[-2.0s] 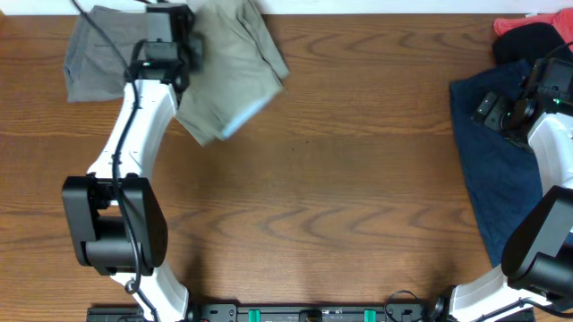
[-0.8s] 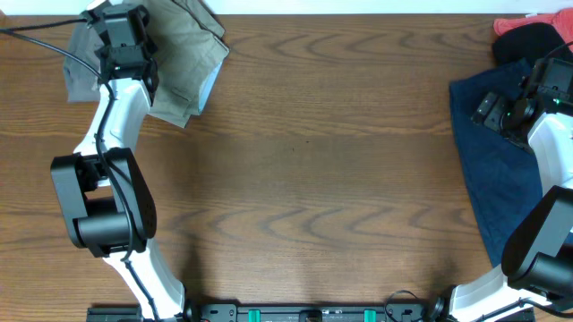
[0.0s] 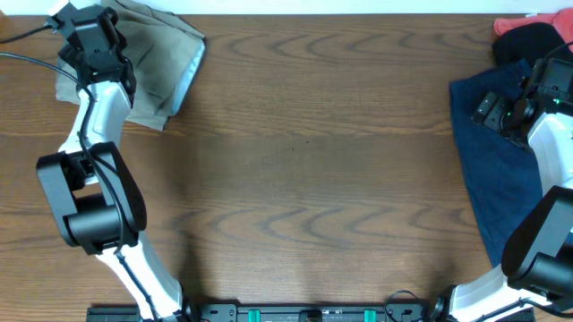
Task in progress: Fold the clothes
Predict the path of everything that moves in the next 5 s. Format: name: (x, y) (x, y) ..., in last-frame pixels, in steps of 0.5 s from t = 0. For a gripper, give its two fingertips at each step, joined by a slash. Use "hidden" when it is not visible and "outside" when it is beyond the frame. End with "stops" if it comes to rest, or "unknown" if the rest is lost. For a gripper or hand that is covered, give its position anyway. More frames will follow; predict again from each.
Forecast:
robot's left gripper: (70, 47)/(94, 27) (106, 79)/(126, 67) (125, 112)/(126, 111) (151, 112)/(151, 111) (155, 104)/(161, 99) (128, 122)/(160, 91) (147, 189)/(189, 162) (167, 226)/(211, 208) (174, 218)/(218, 205) (183, 178)/(227, 187) (167, 179)/(213, 183)

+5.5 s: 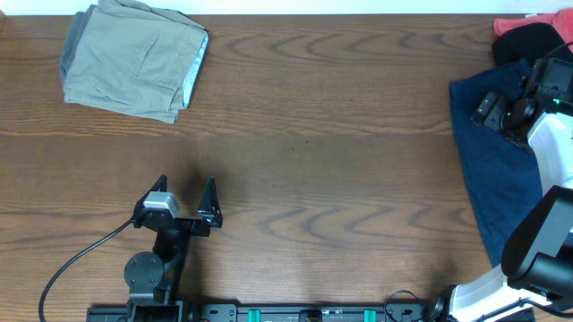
robot's right gripper: (482, 114)/(522, 136) (482, 114)/(522, 136) (482, 114)/(522, 136) (482, 114)/(522, 136) (500, 96)/(544, 121) (456, 112)/(510, 126) (430, 162)/(480, 165) (410, 178)/(455, 173) (405, 183)/(453, 176) stops

